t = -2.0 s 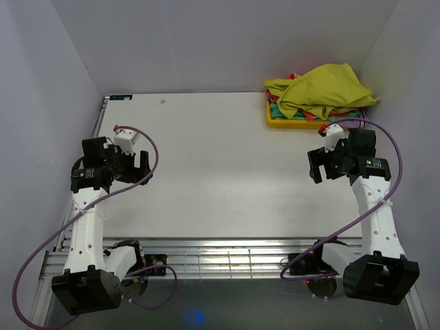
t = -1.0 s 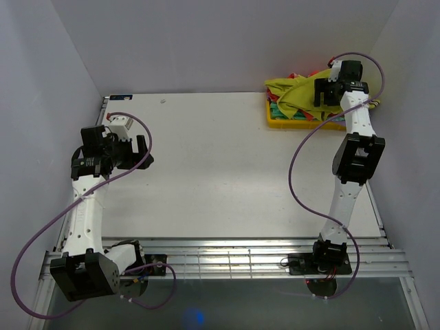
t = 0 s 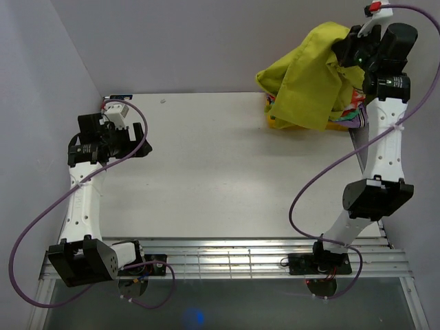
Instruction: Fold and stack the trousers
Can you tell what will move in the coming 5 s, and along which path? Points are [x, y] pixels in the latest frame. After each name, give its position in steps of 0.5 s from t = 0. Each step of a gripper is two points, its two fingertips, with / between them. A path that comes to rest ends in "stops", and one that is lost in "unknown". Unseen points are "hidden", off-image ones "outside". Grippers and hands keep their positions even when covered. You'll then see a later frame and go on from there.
yellow-green trousers: [311, 78] [268, 101] [224, 175] [226, 185] [226, 186] [225, 185] [237, 167] [196, 144] [187, 154] [187, 150] [204, 135]
robot's left gripper: [131, 149]/[151, 148] [129, 142]/[150, 140] [135, 143]/[155, 146] [171, 161]/[183, 171] [241, 210]/[239, 234] [241, 227]/[238, 241] [246, 171]/[246, 171] [146, 117]/[146, 117] [146, 118]/[146, 118] [138, 115]/[138, 115] [137, 106]/[139, 106]
robot's right gripper: [333, 44]/[333, 44] [292, 30]/[292, 30] [242, 144]/[254, 138] [273, 140]/[290, 135] [273, 158]/[288, 157] [277, 160]/[292, 160] [280, 158]/[295, 157] [277, 150]/[292, 148] [235, 167]/[245, 153] [232, 159]/[232, 159] [269, 96]/[269, 95]

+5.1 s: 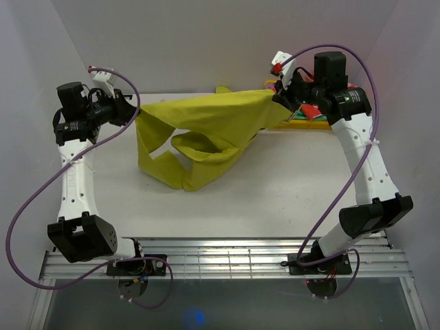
yellow-green trousers: [206, 133] [213, 147] [221, 161] [221, 180] [223, 184] [223, 184] [235, 188] [247, 193] stops
robot's left gripper: [137, 110]/[138, 110] [137, 112]/[137, 112] [148, 175]/[148, 175] [127, 143]/[140, 163] [197, 131]/[212, 140] [228, 144]/[242, 151] [211, 137]/[211, 137] [172, 150]/[172, 150] [142, 153]/[156, 155] [147, 155]/[157, 157] [157, 146]/[162, 147]
robot's right gripper: [273, 97]/[273, 97] [283, 106]/[283, 106] [290, 186]/[290, 186] [293, 185]/[299, 165] [276, 156]/[287, 147] [276, 153]/[282, 150] [313, 154]/[313, 154] [332, 183]/[332, 183] [322, 147]/[336, 137] [308, 158]/[321, 154] [311, 159]/[318, 157]

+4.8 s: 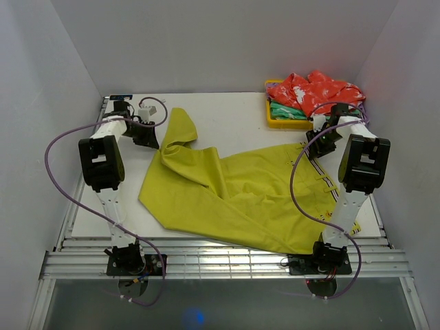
yellow-green trousers: [249, 194] [249, 195] [248, 187] [271, 177] [267, 178] stops
robot's left gripper: [155, 146]/[159, 147] [160, 152]/[160, 152] [157, 136]/[157, 136] [142, 144]/[142, 144] [140, 207]/[141, 210] [134, 158]/[147, 171] [152, 178]/[163, 184] [154, 177]/[155, 177] [148, 163]/[160, 168] [153, 178]/[163, 183] [154, 168]/[154, 168]
robot's right gripper: [310, 159]/[317, 157] [311, 158]/[317, 157] [320, 157]/[320, 157] [355, 160]/[355, 160] [357, 161]/[357, 161] [350, 157]/[361, 155] [325, 176]/[333, 174] [325, 188]/[332, 186] stops

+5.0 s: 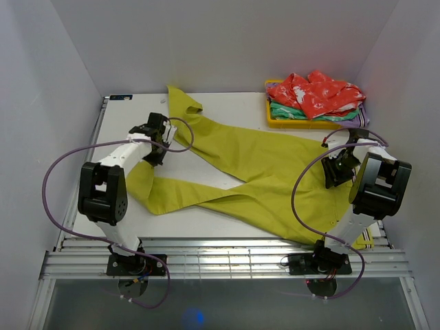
yellow-green trousers: [265, 178] [265, 172] [262, 181] [253, 186] [249, 185] [247, 182] [242, 187] stops
robot's left gripper: [154, 164]/[154, 164] [102, 115]/[102, 115] [98, 192]/[98, 192] [71, 194]/[71, 194] [80, 192]/[80, 192] [77, 176]/[77, 176] [58, 199]/[77, 197] [114, 124]/[128, 128] [155, 108]/[165, 106] [168, 104]/[174, 102] [154, 114]/[154, 114]
robot's right gripper: [327, 187]/[335, 185] [335, 185]/[343, 182] [338, 184]/[346, 181] [341, 183]/[350, 180] [341, 183]/[351, 179] [345, 182]/[355, 178] [343, 182]/[352, 178] [317, 163]/[325, 159] [307, 176]/[313, 173] [310, 174]/[316, 171] [319, 177]/[325, 173]

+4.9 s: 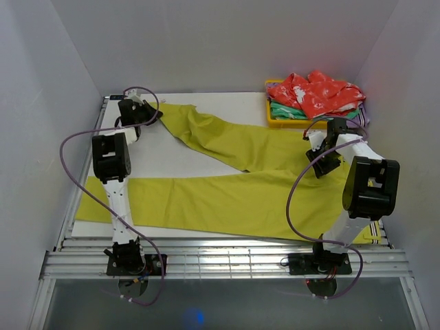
yellow-green trousers: [241, 188] [240, 188] [238, 187] [237, 187] [239, 188] [242, 189] [244, 189] [240, 187] [235, 186] [233, 185] [232, 187]
robot's left gripper: [161, 113]/[161, 113] [134, 142]/[135, 142] [114, 145]/[127, 142] [104, 144]/[118, 137] [114, 131]/[114, 130] [211, 156]/[211, 156] [185, 145]/[185, 145] [121, 149]/[121, 149] [108, 149]/[118, 145] [122, 112]/[127, 112] [125, 138]/[125, 138]
robot's right gripper: [317, 177]/[324, 173] [323, 177]/[329, 174] [323, 175]/[329, 171] [321, 175]/[328, 171] [320, 175]/[327, 171] [320, 175]/[327, 171] [321, 175]/[327, 171] [322, 178]/[328, 174] [326, 179]/[332, 175] stops

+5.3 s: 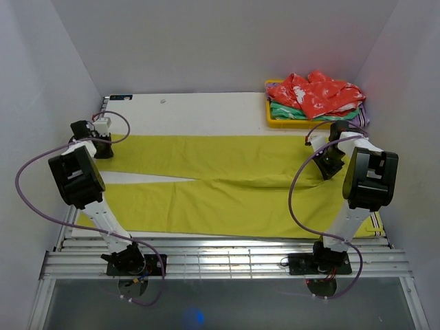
yellow-green trousers: [230, 188] [229, 190] [229, 190] [229, 191] [230, 193] [230, 194] [230, 194] [230, 196] stops
robot's left gripper: [112, 155]/[112, 155] [94, 150]/[108, 151] [93, 128]/[108, 132] [101, 127]/[110, 132] [109, 133]/[116, 141] [116, 147]/[116, 147] [117, 151]/[117, 151] [110, 152]/[114, 157] [103, 145]/[111, 155] [109, 158]/[109, 158] [114, 153]/[114, 153]
robot's right gripper: [326, 180]/[327, 179] [323, 167]/[335, 157] [342, 138]/[347, 134] [336, 169]/[338, 167] [335, 175]/[340, 169] [346, 149]/[356, 136] [337, 163]/[343, 155] [339, 167]/[343, 160] [340, 167]/[343, 160] [340, 173]/[342, 166] [341, 161]/[347, 149]

